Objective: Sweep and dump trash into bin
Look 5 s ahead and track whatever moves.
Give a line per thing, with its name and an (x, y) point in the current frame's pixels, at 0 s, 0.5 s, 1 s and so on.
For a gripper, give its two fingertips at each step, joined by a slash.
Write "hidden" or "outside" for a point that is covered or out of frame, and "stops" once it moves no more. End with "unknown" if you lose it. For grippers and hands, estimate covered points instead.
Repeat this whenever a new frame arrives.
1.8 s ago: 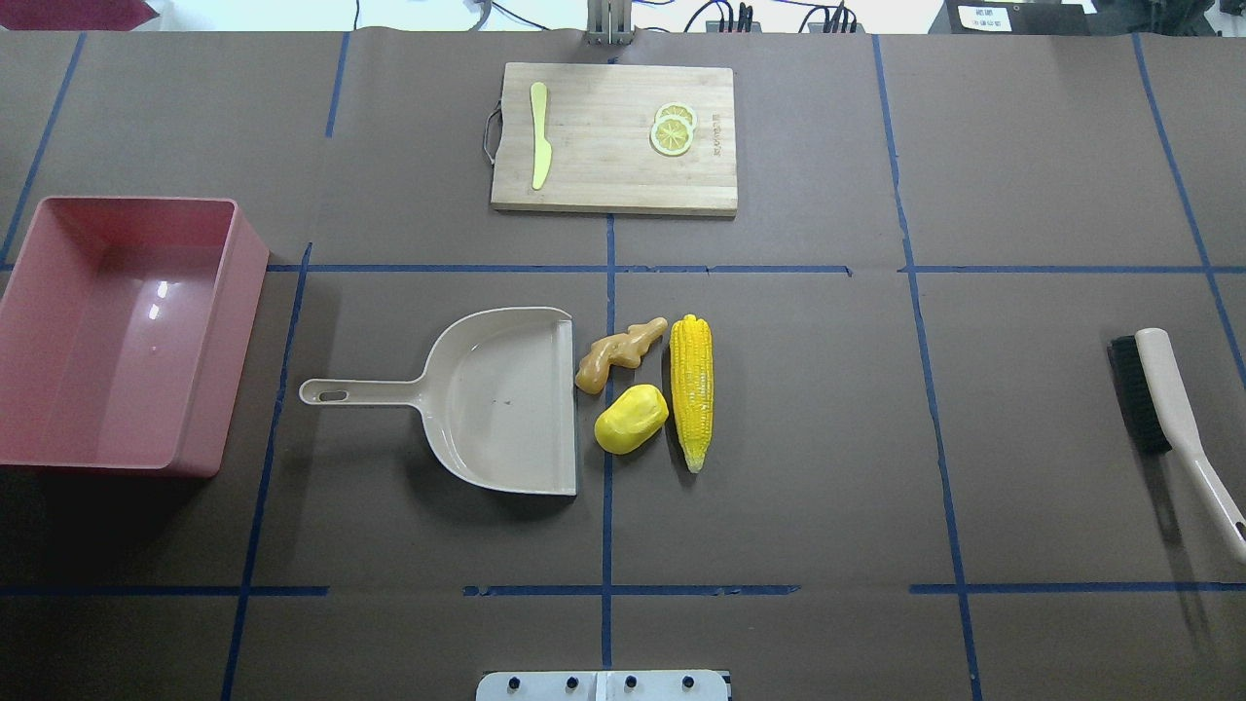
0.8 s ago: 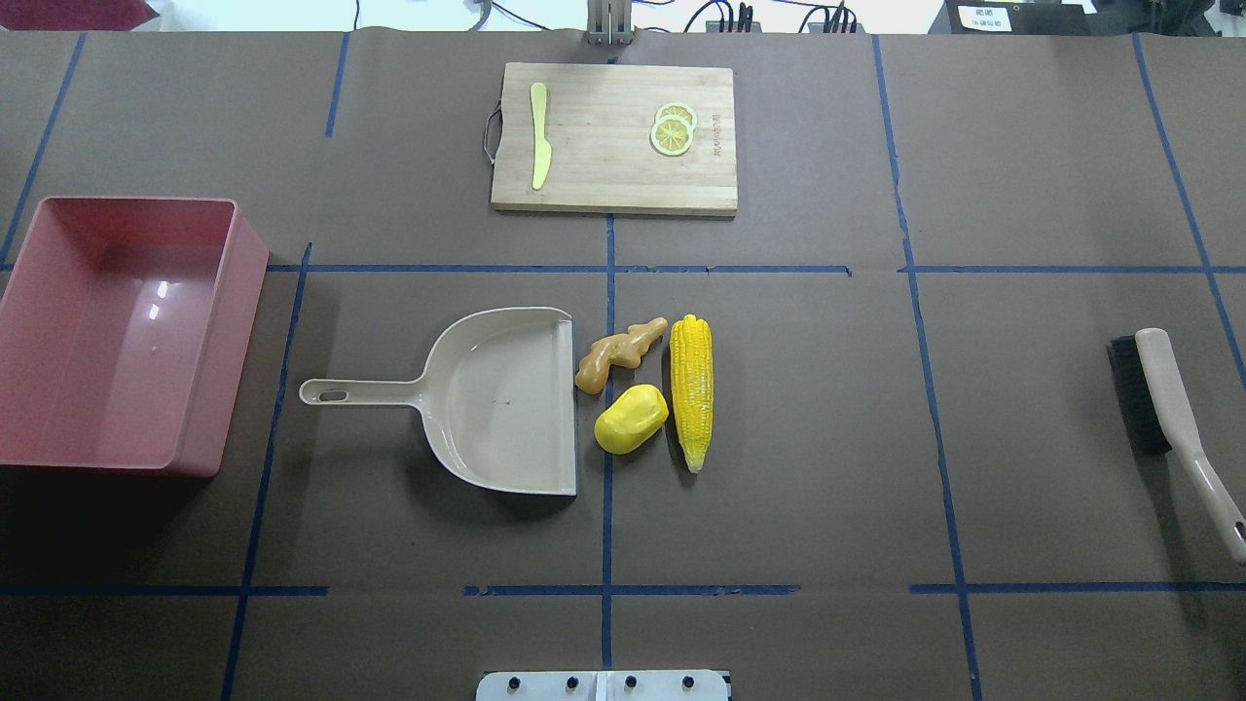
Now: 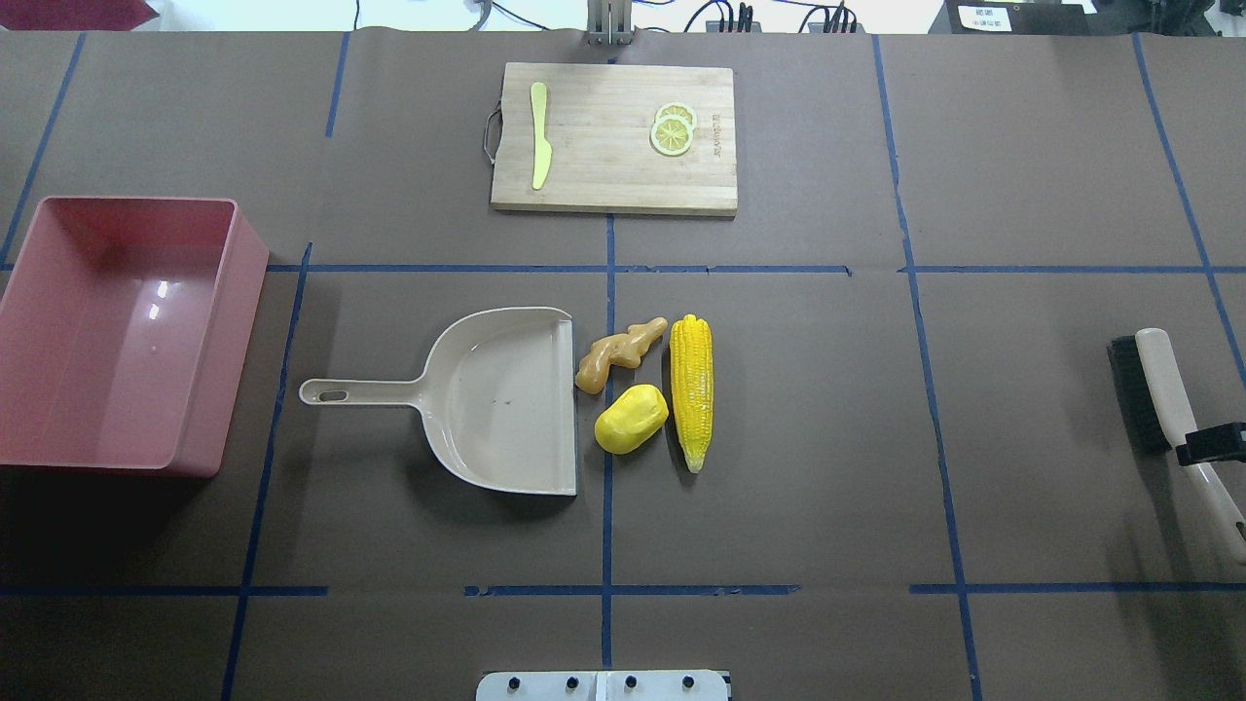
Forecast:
beige hand brush with black bristles: (1174, 425) (1174, 425) (1159, 421) (1135, 415) (1060, 398) (976, 400) (915, 400) (896, 407) (891, 412) stops
robot's left gripper: outside outside outside outside outside (95, 183)/(125, 249) (290, 265)/(293, 339) (360, 303)/(355, 377) (389, 319)/(384, 390) (395, 331)/(394, 400) (401, 342)/(399, 410)
robot's right gripper: (1176, 458)/outside (1166, 478)/(1216, 476) (1166, 484)/(1191, 482) (1139, 475)/(1160, 473) (1062, 454)/(1083, 452) (976, 455)/(996, 452) (905, 459)/(926, 456) (892, 468)/(912, 466) (890, 470)/(911, 467) stops

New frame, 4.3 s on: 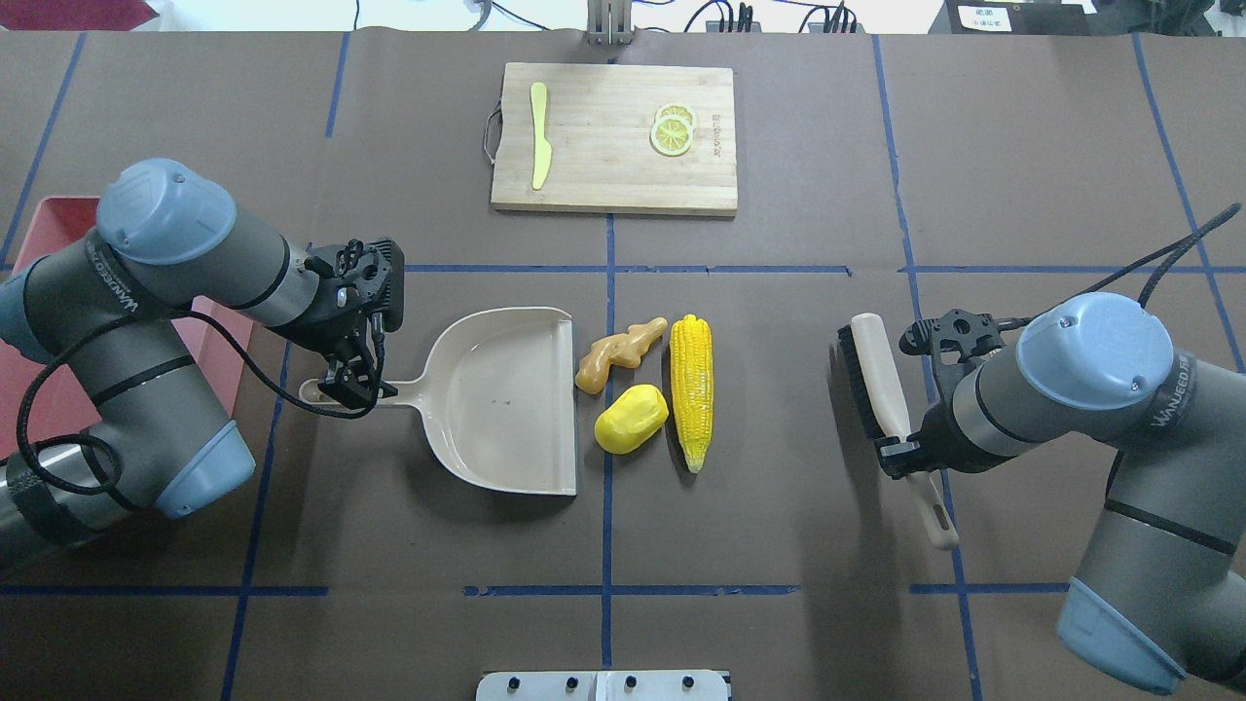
beige dustpan: (479, 399) (479, 399) (479, 399) (479, 399) (480, 398) (482, 393) (480, 382) (479, 373) (484, 375) (494, 382) (501, 386)
beige hand brush with black bristles: (888, 415) (886, 418) (884, 422) (884, 423) (884, 423) (884, 423) (884, 423) (884, 424) (883, 426) (877, 429) (841, 438)
robot's left gripper: (393, 326)/(391, 395) (398, 336)/(397, 404) (401, 350)/(400, 418) (409, 371)/(410, 437) (417, 385)/(418, 435) (421, 398)/(421, 422) (419, 384)/(418, 408) (419, 367)/(417, 392) (420, 366)/(417, 391) (432, 375)/(430, 400) (441, 378)/(439, 403)
robot's right gripper: (890, 471)/(911, 468) (886, 477)/(907, 475) (885, 478)/(906, 476) (885, 478)/(906, 475) (885, 478)/(906, 475) (885, 478)/(906, 476) (885, 478)/(906, 476) (885, 479)/(906, 477) (884, 482)/(905, 479) (882, 485)/(903, 482) (845, 498)/(866, 496)

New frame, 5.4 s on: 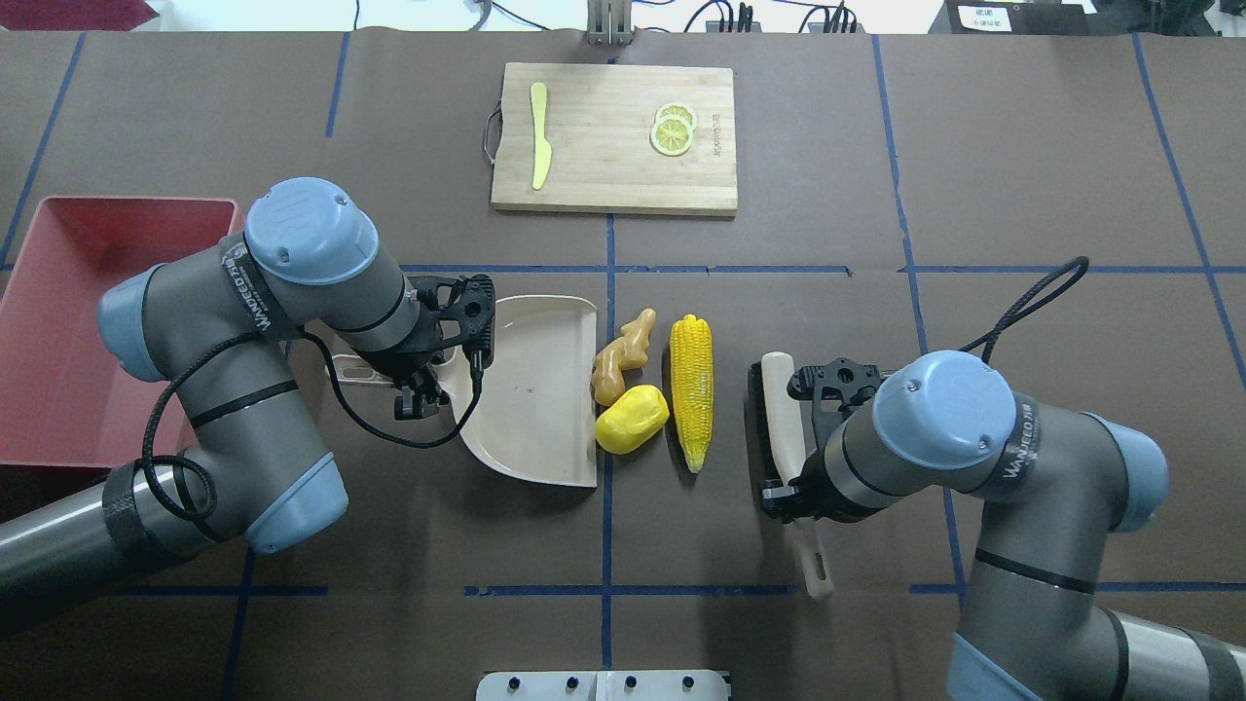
beige hand brush with black bristles: (785, 458) (737, 448) (698, 440) (663, 435) (634, 438) (609, 444) (588, 450) (569, 456) (585, 459) (601, 463) (619, 465)
yellow corn cob: (691, 389) (675, 388) (652, 386) (623, 381) (593, 383) (570, 387) (551, 389) (534, 392) (545, 394) (554, 395) (570, 395)
tan ginger root: (621, 356) (615, 354) (606, 351) (578, 348) (542, 340) (520, 339) (509, 346) (499, 352) (506, 348) stops
yellow lemon-like piece: (631, 419) (621, 426) (607, 436) (589, 445) (559, 443) (533, 438) (514, 433) (496, 428) stops
robot's right gripper: (784, 515)/(805, 513) (723, 504)/(744, 503) (685, 495)/(706, 494) (653, 488)/(674, 488) (615, 491)/(636, 491) (589, 502)/(610, 501) (563, 506)/(585, 506) (550, 510)/(572, 509) (567, 514)/(590, 513) (588, 518)/(610, 518) (607, 520)/(630, 519)

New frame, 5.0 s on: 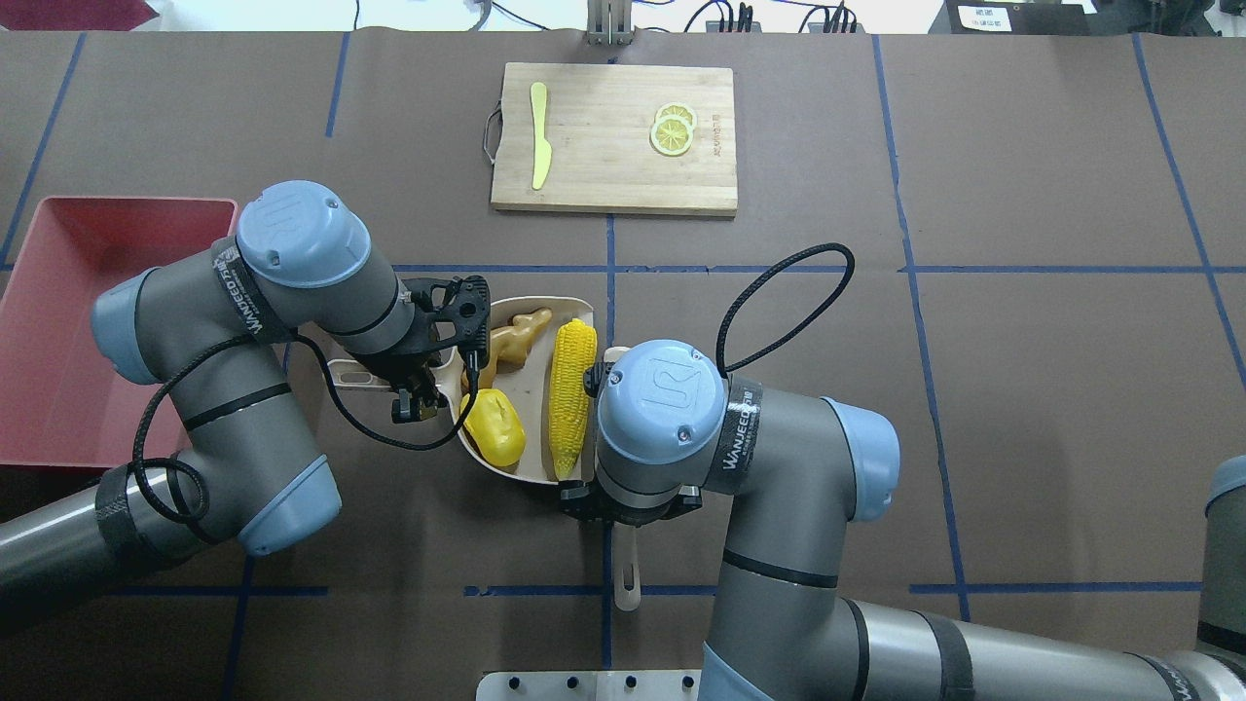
beige dustpan: (500, 386) (504, 380) (504, 363) (491, 314) (403, 237) (216, 181) (143, 172) (75, 180) (8, 190) (6, 204) (4, 179)
beige hand brush with black bristles: (619, 465) (645, 460) (671, 446) (703, 434) (724, 424) (728, 421) (728, 421) (732, 423) (736, 426) (738, 431) (742, 436)
yellow corn cob: (570, 395) (569, 387) (563, 366) (542, 314) (451, 231) (271, 171) (202, 166) (130, 181) (57, 199) (55, 243) (151, 400)
tan ginger root: (510, 343) (510, 339) (506, 324) (487, 277) (392, 207) (213, 154) (142, 145) (79, 143) (17, 142) (25, 174) (145, 291)
yellow lemon-like piece: (495, 426) (500, 423) (500, 407) (487, 361) (400, 285) (216, 232) (148, 226) (77, 235) (6, 245) hidden (103, 347)
robot's left gripper: (440, 381)/(439, 406) (444, 379)/(444, 404) (456, 373)/(458, 398) (426, 316)/(429, 341) (326, 252)/(330, 276) (163, 216)/(165, 240) (45, 199)/(48, 224) outside outside outside outside
robot's right gripper: (608, 520)/(630, 519) (636, 517)/(659, 516) (690, 495)/(712, 492) (716, 487)/(738, 484) (719, 483)/(741, 480) (722, 480)/(744, 477) (724, 481)/(746, 479) (729, 483)/(751, 481) (733, 487)/(755, 484) stops

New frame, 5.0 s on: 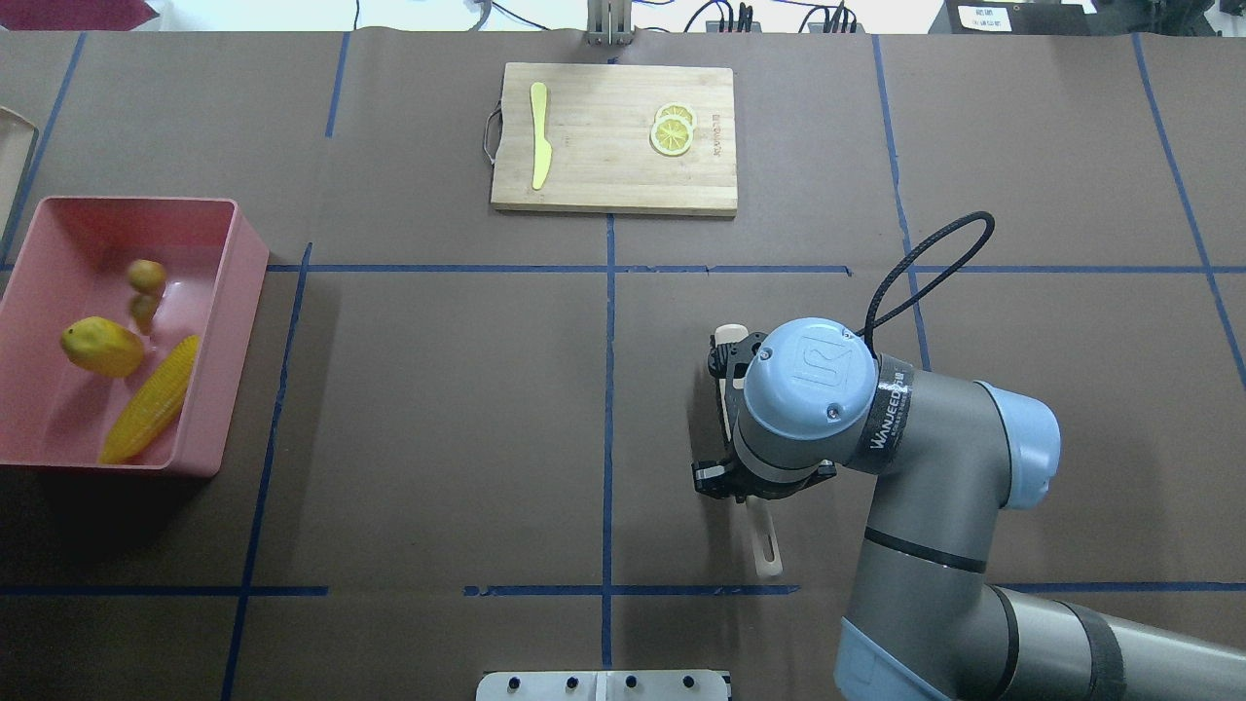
beige dustpan: (4, 179) (5, 185) (5, 193) (64, 183) (188, 208) (299, 270) (397, 340) (491, 407) (496, 409) (501, 411) (506, 413)
tan ginger root: (146, 292) (157, 294) (172, 297) (179, 298) (179, 298) hidden hidden hidden hidden hidden (179, 298)
yellow lemon-like piece: (103, 347) (123, 340) (151, 330) (165, 325) (165, 325) hidden hidden hidden hidden hidden (165, 325)
robot's left gripper: outside outside outside outside (155, 227)/(151, 254) (302, 329)/(300, 354) (387, 377)/(383, 402) (431, 402)/(428, 426) (449, 396)/(446, 430) (436, 358)/(432, 425) (375, 294)/(378, 364)

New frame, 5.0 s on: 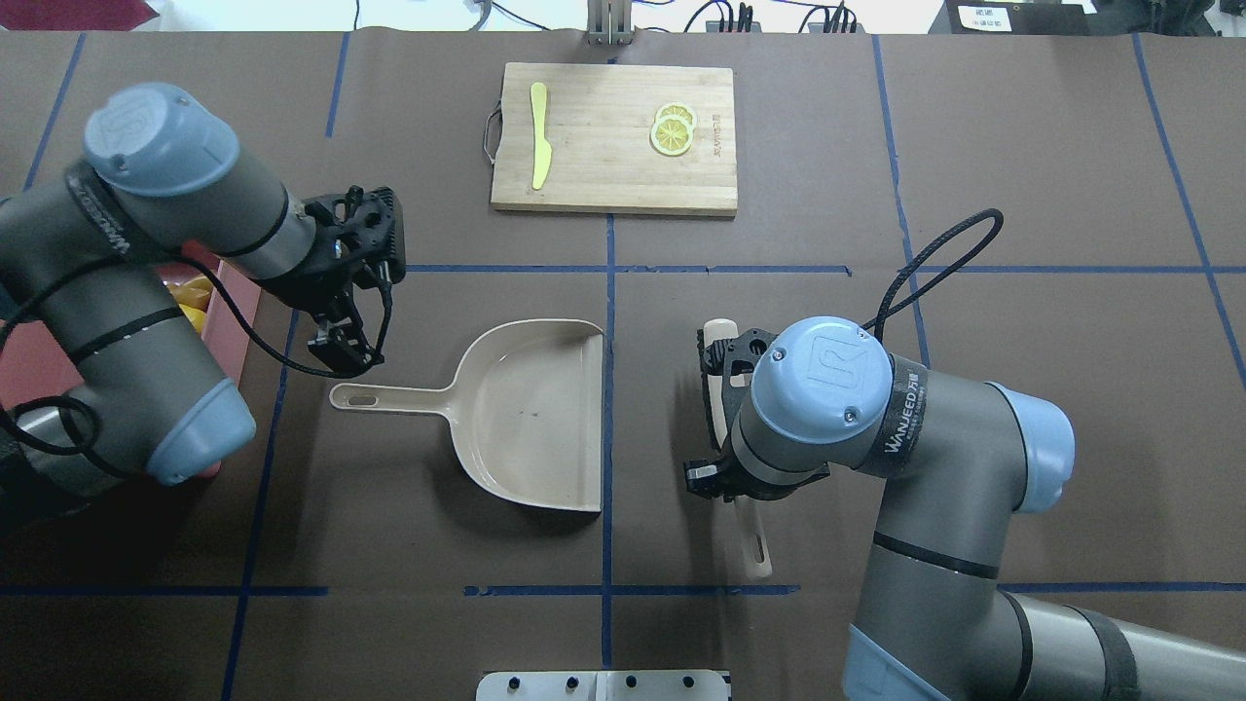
beige hand brush with black bristles: (730, 432) (731, 432) (734, 432) (740, 432) (740, 427) (803, 382) (879, 328) (1037, 308) (1148, 355) (1182, 387) (1180, 416)
robot's left gripper: (374, 293)/(377, 363) (220, 212)/(238, 282) outside/(18, 240) outside outside outside outside outside stops
robot's right gripper: (725, 494)/(747, 491) (726, 493)/(749, 491) (729, 494)/(751, 491) (734, 494)/(756, 492) (733, 491)/(755, 488) (753, 452)/(775, 449) (862, 394)/(884, 391) (1045, 372)/(1067, 367) (1164, 419)/(1187, 415) (1181, 447)/(1203, 446) (1184, 477)/(1206, 476)

